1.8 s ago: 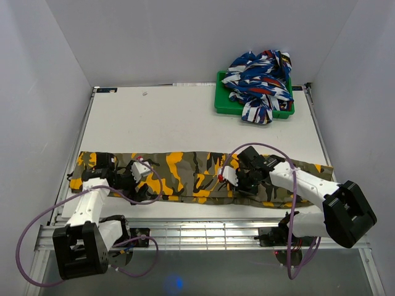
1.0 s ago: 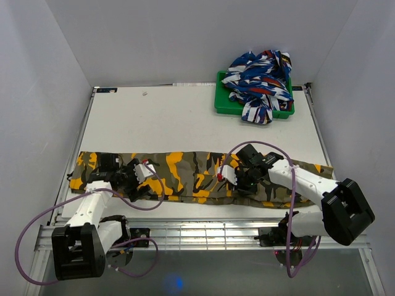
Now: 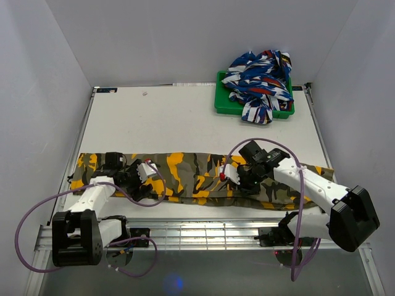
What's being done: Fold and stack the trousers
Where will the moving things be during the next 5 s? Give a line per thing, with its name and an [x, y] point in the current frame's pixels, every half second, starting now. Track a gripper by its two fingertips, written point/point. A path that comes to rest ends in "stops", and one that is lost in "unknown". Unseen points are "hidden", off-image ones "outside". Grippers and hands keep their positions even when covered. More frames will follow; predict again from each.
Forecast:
orange camouflage trousers: [202, 179] [203, 182] [204, 180] [201, 171] stops
robot's left gripper: [142, 178]/[149, 195] [141, 178]/[148, 195] [134, 166]/[142, 180] [131, 169]/[143, 177] [131, 168]/[144, 176] [126, 167]/[140, 174] [70, 168]/[89, 169] [55, 176]/[75, 178] [56, 176]/[76, 178] [60, 179]/[80, 181] [59, 180]/[78, 182]
robot's right gripper: [242, 195]/[242, 195] [245, 205]/[245, 205] [241, 204]/[241, 203] [262, 165]/[272, 153] [314, 188]/[327, 189] [315, 193]/[319, 194] [319, 190]/[319, 190] [321, 189]/[321, 189] [323, 189]/[323, 189] stops

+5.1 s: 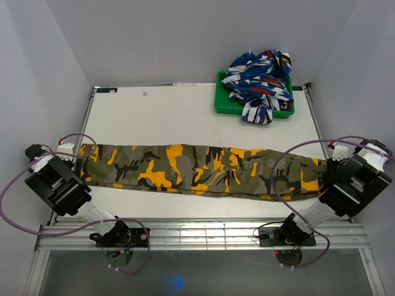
robot's left gripper: [58, 180]/[78, 182] [58, 181]/[78, 182] [69, 175]/[86, 179] [141, 154]/[145, 164] [186, 179]/[187, 186] [190, 180]/[191, 188] [192, 183]/[193, 191] [194, 186]/[194, 186] [190, 187]/[190, 187] [188, 191]/[188, 202] [196, 149]/[204, 166]
robot's right gripper: [325, 187]/[325, 188] [331, 186]/[331, 186] [322, 193]/[335, 193] [279, 162]/[283, 156] [248, 194]/[248, 187] [247, 193]/[248, 188] [248, 188]/[248, 188] [248, 188]/[248, 188] [248, 190]/[248, 190] [248, 203]/[247, 191] [243, 154]/[247, 144]

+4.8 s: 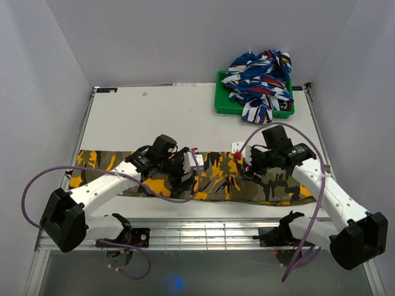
robot's left gripper: [188, 169]/[191, 189] [188, 135]/[198, 144] [193, 131]/[202, 136] [195, 127]/[205, 131] [215, 157]/[224, 161] [214, 165]/[223, 168] [221, 168]/[229, 168] [225, 156]/[228, 156] [212, 147]/[216, 147] [222, 166]/[228, 167] [227, 165]/[227, 165]
robot's right gripper: [242, 179]/[244, 163] [241, 153]/[245, 145] [238, 162]/[238, 161] [236, 170]/[236, 170] [235, 176]/[235, 176] [235, 180]/[235, 180] [235, 180]/[235, 180] [235, 181]/[231, 166] [236, 182]/[234, 173] [237, 184]/[235, 180] [237, 185]/[235, 177]

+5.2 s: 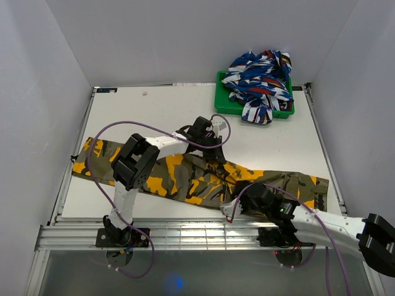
orange camouflage trousers: [200, 178] [193, 168] [192, 166] [189, 165] [188, 164] [188, 164] [188, 164] [189, 164] [191, 163] [194, 158] [194, 158]
robot's left gripper: [225, 162]/[225, 162] [219, 147]/[219, 147] [216, 146]/[216, 146] [202, 146]/[212, 144] [211, 153]/[220, 151] [221, 152]/[228, 148] [213, 128]/[217, 123] [182, 134]/[188, 132] [144, 150]/[150, 147] [129, 163]/[135, 157] [102, 156]/[113, 152]
robot's right gripper: [238, 187]/[237, 182] [239, 191]/[238, 190] [241, 178]/[241, 176] [232, 178]/[232, 176] [233, 178]/[232, 177] [232, 178]/[232, 176] [234, 179]/[234, 178] [224, 155]/[224, 153] [219, 157]/[220, 156] [239, 153]/[242, 152] [271, 162]/[281, 159]

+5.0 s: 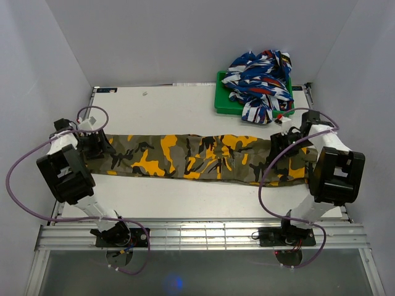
orange camouflage trousers: [194, 158] [194, 158] [194, 158] [193, 158] [198, 158] [213, 158] [221, 158] [225, 158] stops
robot's left gripper: [105, 156]/[116, 151] [71, 161]/[86, 154] [67, 170]/[82, 162] [77, 161]/[79, 160] [74, 144]/[75, 143] [140, 129]/[141, 129] [189, 146]/[190, 146] [202, 156]/[209, 158] [178, 141]/[193, 144] [115, 146]/[128, 140] [115, 153]/[128, 147]
robot's right gripper: [268, 160]/[278, 157] [274, 169]/[284, 167] [276, 169]/[286, 167] [275, 169]/[284, 167] [271, 170]/[280, 166] [269, 165]/[279, 161] [269, 165]/[280, 162] [269, 166]/[279, 162] [249, 159]/[258, 155] [216, 149]/[224, 147] [208, 148]/[215, 146]

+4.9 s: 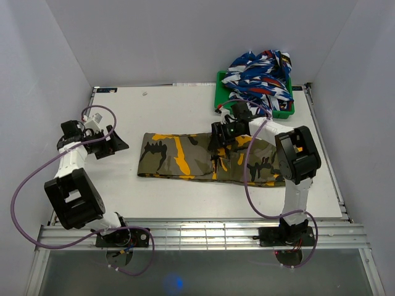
orange camouflage trousers: [225, 158] [225, 158] [225, 158] [225, 160] [226, 160] [223, 160] [198, 159] [180, 157] [176, 156] stops
robot's left gripper: [115, 152]/[128, 146] [115, 155]/[128, 149] [115, 159]/[128, 153] [129, 155]/[136, 150] [145, 158]/[148, 154] [143, 159]/[143, 159] [112, 152]/[112, 152] [100, 149]/[100, 149] [100, 144]/[100, 144] [100, 144]/[100, 144] [101, 141]/[101, 141]
robot's right gripper: [209, 148]/[216, 147] [209, 147]/[210, 147] [211, 149]/[211, 149] [214, 153]/[214, 153] [214, 153]/[215, 153] [214, 149]/[225, 145] [266, 137]/[279, 137] [265, 158]/[272, 162] [254, 157]/[259, 159] [263, 153]/[271, 156] [256, 162]/[257, 162]

